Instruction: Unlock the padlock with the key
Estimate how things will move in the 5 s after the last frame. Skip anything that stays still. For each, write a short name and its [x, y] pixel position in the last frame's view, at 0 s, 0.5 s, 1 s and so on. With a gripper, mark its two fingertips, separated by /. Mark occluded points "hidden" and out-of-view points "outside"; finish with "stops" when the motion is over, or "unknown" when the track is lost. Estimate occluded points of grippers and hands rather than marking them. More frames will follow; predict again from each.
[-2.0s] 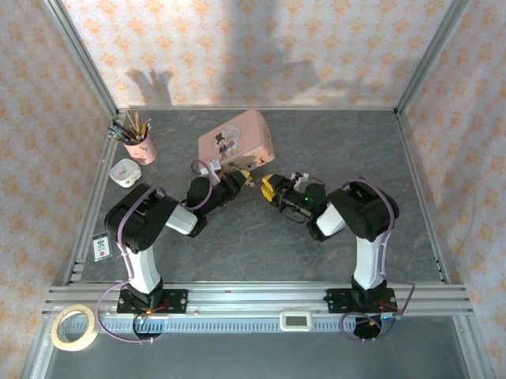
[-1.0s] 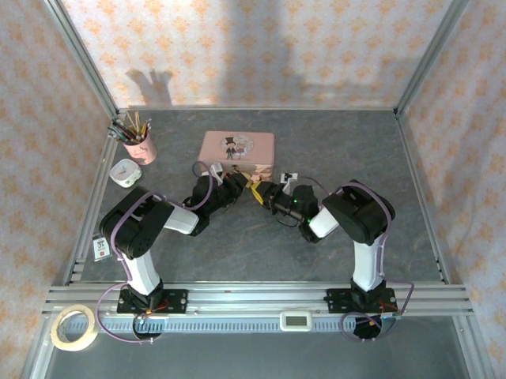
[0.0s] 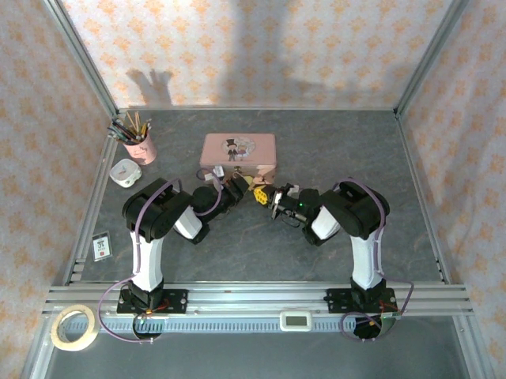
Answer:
brass padlock: [247, 180] [247, 181] [246, 183] [247, 188] [242, 188] [237, 184] hidden hidden hidden hidden [244, 182]
small key: [255, 188] [255, 189] [253, 191] [256, 198] [251, 198] hidden hidden hidden hidden hidden hidden
robot's left gripper: [251, 180]/[251, 179] [251, 180]/[251, 180] [246, 180]/[246, 180] [252, 191]/[254, 187] [233, 198]/[239, 189] [203, 183]/[209, 173] [202, 185]/[208, 175] [197, 177]/[203, 168] [204, 153]/[211, 145] [210, 157]/[216, 151] [212, 156]/[217, 151]
robot's right gripper: [255, 190]/[255, 190] [257, 190]/[257, 191] [268, 184]/[269, 190] [279, 177]/[286, 181] [258, 182]/[271, 182] [238, 196]/[252, 191] [245, 200]/[256, 193] [250, 194]/[252, 192] [251, 192]/[252, 191] stops

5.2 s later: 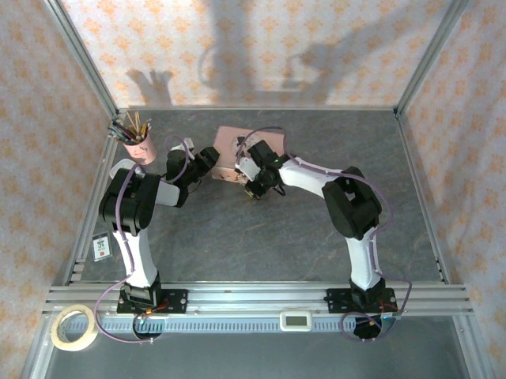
brass padlock: [244, 182] [242, 178] [240, 175] [239, 172] [239, 172] [238, 172] [236, 173] [235, 175] [233, 176] [231, 175] [227, 175]
robot's left gripper: [212, 157]/[218, 151] [206, 157]/[212, 150] [227, 181]/[231, 174] [231, 174]/[234, 170] [237, 169]/[237, 169] [237, 168]/[237, 168] [233, 169]/[233, 169] [230, 170]/[230, 170] [225, 170]/[225, 170] stops
robot's right gripper: [250, 191]/[251, 190] [244, 185]/[245, 185] [242, 184]/[243, 184] [242, 184]/[242, 184] [242, 183]/[243, 183] [244, 182]/[259, 176] [269, 151]/[285, 158] [270, 155]/[284, 164] stops

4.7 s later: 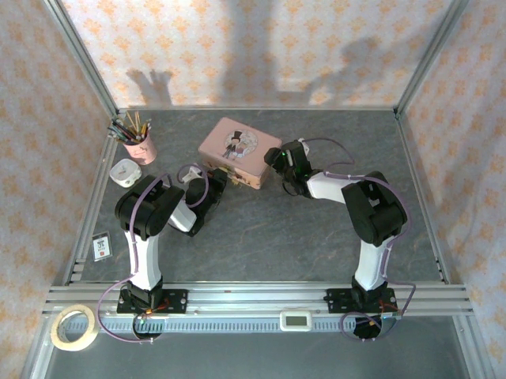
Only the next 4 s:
brass padlock: [230, 175] [225, 174] [219, 173] [221, 181] [242, 212] [254, 227] stops
small key: [237, 183] [231, 181] [226, 180] [229, 189] [244, 223] [253, 238] stops
robot's left gripper: [224, 170]/[224, 170] [220, 169]/[220, 169] [210, 169]/[210, 169] [212, 170]/[212, 170] [247, 205]/[247, 205] [253, 215]/[262, 215] [200, 173]/[218, 167] [149, 175]/[170, 168] [137, 185]/[161, 178]
robot's right gripper: [271, 155]/[284, 164] [271, 155]/[284, 164] [273, 153]/[286, 162] [272, 145]/[293, 153] [300, 157]/[326, 165] [309, 164]/[335, 172] [347, 167]/[372, 179] [346, 168]/[372, 177] [346, 173]/[372, 181]

